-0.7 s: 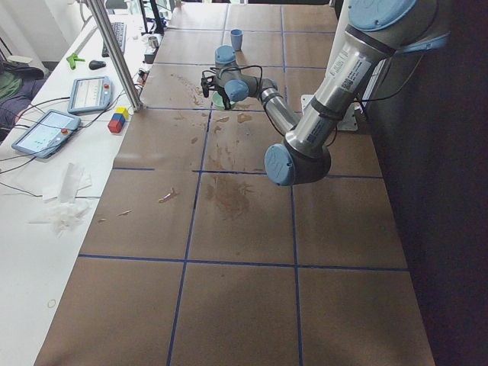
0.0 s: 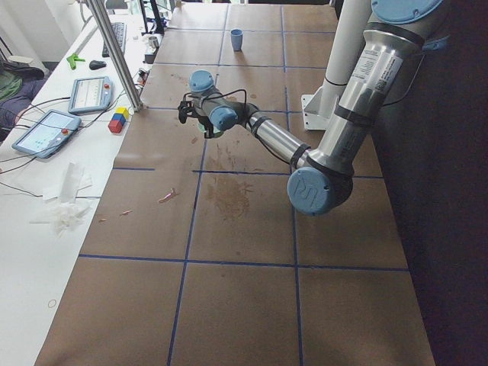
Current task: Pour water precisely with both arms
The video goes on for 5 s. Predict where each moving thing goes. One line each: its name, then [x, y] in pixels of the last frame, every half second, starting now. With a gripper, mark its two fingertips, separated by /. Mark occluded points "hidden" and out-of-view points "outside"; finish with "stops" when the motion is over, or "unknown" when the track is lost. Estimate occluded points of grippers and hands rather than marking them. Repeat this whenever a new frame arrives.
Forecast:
light green bowl: [210, 128] [215, 161] [219, 185] [222, 195] [225, 205] stops
robot's left gripper: [211, 143]/[211, 142] [212, 179]/[212, 178] [215, 207]/[216, 206] [215, 216]/[216, 215] [220, 218]/[220, 217] [222, 219]/[224, 212] [218, 222]/[223, 202] [207, 232]/[215, 211] [201, 237]/[210, 214] [202, 247]/[211, 221] [206, 265]/[214, 238]

